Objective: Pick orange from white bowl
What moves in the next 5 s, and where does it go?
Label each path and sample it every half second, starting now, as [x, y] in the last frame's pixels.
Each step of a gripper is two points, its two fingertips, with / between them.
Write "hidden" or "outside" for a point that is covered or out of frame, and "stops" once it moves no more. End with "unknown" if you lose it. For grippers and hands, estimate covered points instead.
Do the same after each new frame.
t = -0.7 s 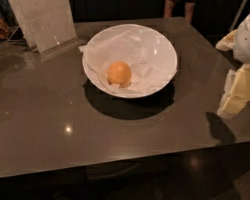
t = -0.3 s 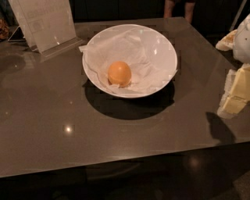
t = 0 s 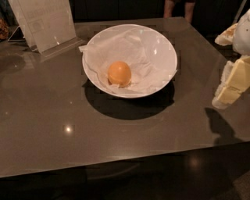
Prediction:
robot gripper: [218, 105]/[216, 41] [192, 83]/[195, 29] [176, 73]/[181, 25] [167, 71]/[173, 26] [155, 69]/[160, 28] [145, 69]/[149, 37] [139, 71]/[142, 41] [133, 73]/[136, 45] [124, 78]/[126, 54] [119, 82]/[122, 61] [116, 86]/[120, 65]

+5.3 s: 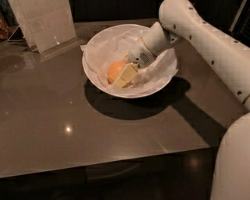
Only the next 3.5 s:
orange: [119, 74] [121, 73] [122, 72] [125, 70] [128, 66] [132, 63] [142, 58] [149, 54]
robot gripper: [116, 87]/[119, 66] [117, 85]/[120, 67] [119, 84]/[121, 67] [121, 82]/[123, 65] [124, 79]/[126, 61] [127, 77]/[130, 59] [137, 72]/[139, 51] [144, 68]/[146, 46]

